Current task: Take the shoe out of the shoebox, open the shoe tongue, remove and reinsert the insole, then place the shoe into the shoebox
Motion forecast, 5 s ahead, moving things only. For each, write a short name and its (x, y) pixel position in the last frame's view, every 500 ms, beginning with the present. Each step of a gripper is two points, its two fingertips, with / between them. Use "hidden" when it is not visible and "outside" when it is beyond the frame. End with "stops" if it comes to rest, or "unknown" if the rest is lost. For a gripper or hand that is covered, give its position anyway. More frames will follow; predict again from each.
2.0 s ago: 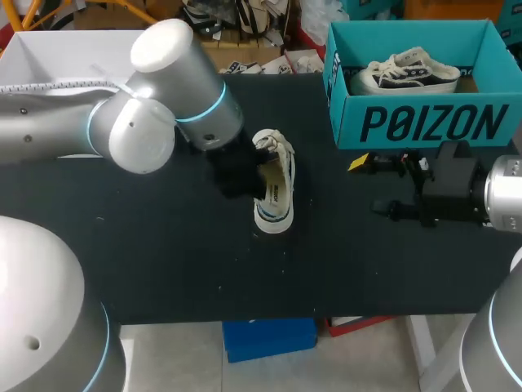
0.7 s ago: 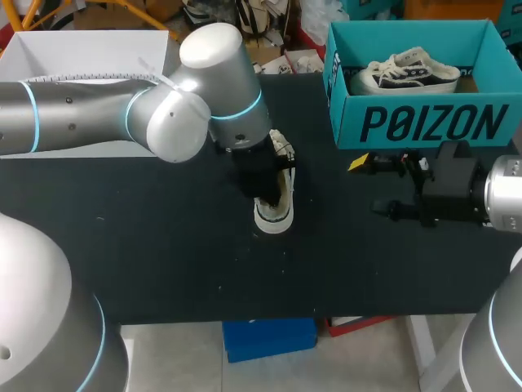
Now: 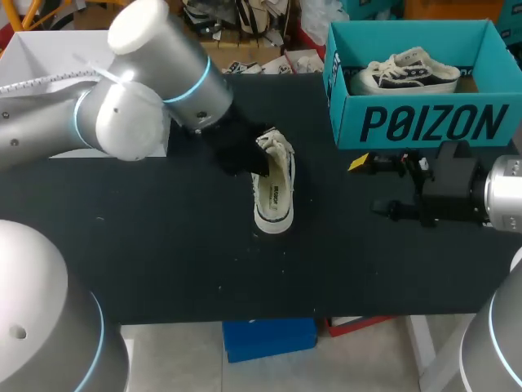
robot's left gripper: (269, 174)/(269, 174) (261, 153)/(261, 153) (262, 145)/(262, 145) (274, 150)/(274, 150) (272, 167)/(272, 167) (263, 155)/(263, 155) (246, 149)/(235, 155) (254, 153)/(240, 158) (262, 161)/(248, 163) (257, 172)/(244, 174) (260, 177)/(248, 179)

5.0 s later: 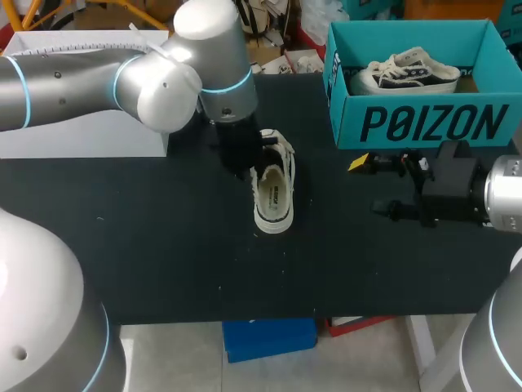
black and white canvas sneaker: (272, 180) (272, 179) (272, 172) (276, 135) (236, 97) (166, 63) (106, 65) (98, 56) (97, 69) (96, 83) (95, 91)
robot's left gripper: (260, 177)/(248, 179) (256, 179)/(256, 179) (260, 167)/(259, 167) (265, 130)/(264, 130) (241, 86)/(241, 86) (160, 61)/(160, 62) (95, 69)/(94, 70) (84, 63)/(84, 64) (86, 75)/(85, 76) (82, 96)/(82, 97) (85, 103)/(85, 104)

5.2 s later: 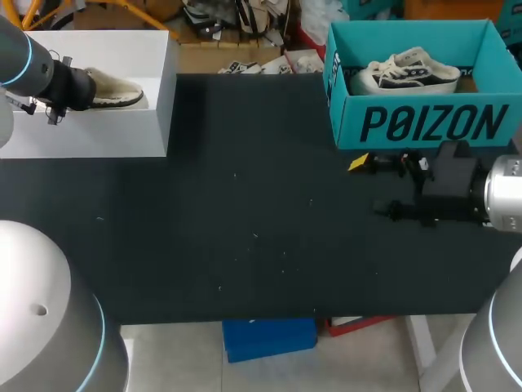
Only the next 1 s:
black and white canvas sneaker: (95, 93) (95, 94) (95, 110)
robot's left gripper: (86, 105)/(86, 106) (87, 105)/(87, 106) (90, 94)/(87, 111)

